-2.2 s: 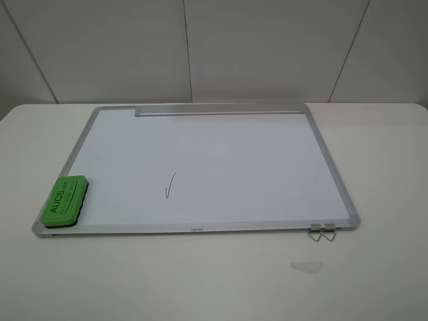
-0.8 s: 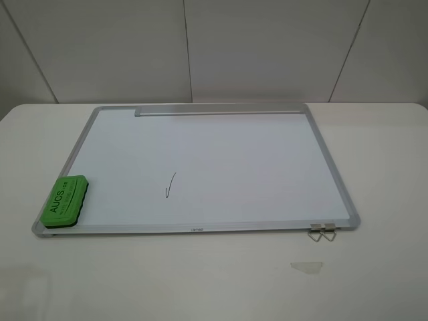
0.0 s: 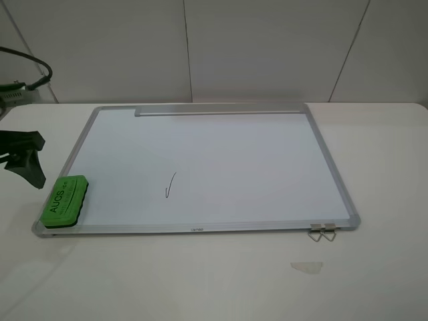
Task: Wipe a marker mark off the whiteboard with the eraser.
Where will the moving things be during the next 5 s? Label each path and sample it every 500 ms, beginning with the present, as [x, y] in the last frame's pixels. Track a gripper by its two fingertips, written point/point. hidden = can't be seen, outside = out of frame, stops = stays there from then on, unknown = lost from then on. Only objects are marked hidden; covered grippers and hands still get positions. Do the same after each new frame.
green whiteboard eraser: [65, 201] [65, 201] [65, 201] [65, 201] [65, 201] [62, 192] [59, 168] [91, 154] [154, 164] [166, 184] [170, 195]
black robot gripper: [0, 199]/[41, 189] [22, 206]/[66, 196] [38, 208]/[79, 198] [45, 208]/[84, 200] [47, 207]/[83, 200] [44, 198]/[80, 192] [41, 172]/[78, 168] [75, 153]/[108, 157] [144, 158]/[166, 171] [159, 177]/[174, 195] [163, 188]/[177, 207]

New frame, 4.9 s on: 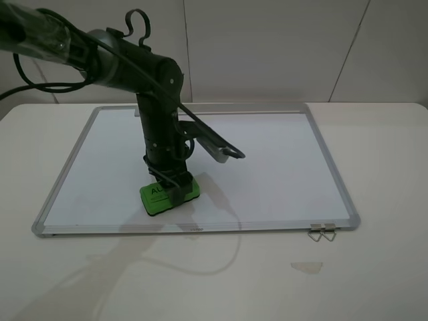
green whiteboard eraser: [170, 195] [170, 195] [156, 179] [145, 172] [177, 191] [168, 183] [143, 170] [109, 148] [70, 176] [71, 193] [64, 195]
black robot gripper: [163, 188]/[177, 206] [163, 190]/[177, 209] [146, 173]/[167, 187] [134, 168]/[156, 180] [168, 187]/[185, 204] [158, 178]/[178, 193] [132, 167]/[156, 178] [93, 149]/[127, 153] [52, 178]/[91, 180] [54, 194]/[92, 194] [46, 197]/[84, 197]

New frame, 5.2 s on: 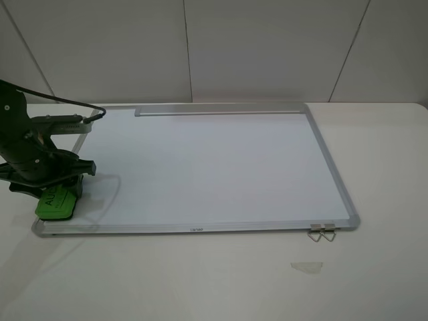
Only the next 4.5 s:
black robot gripper: [42, 199]/[80, 198] [40, 203]/[79, 202] [16, 186]/[57, 189] [0, 182]/[18, 187] outside outside outside outside outside outside

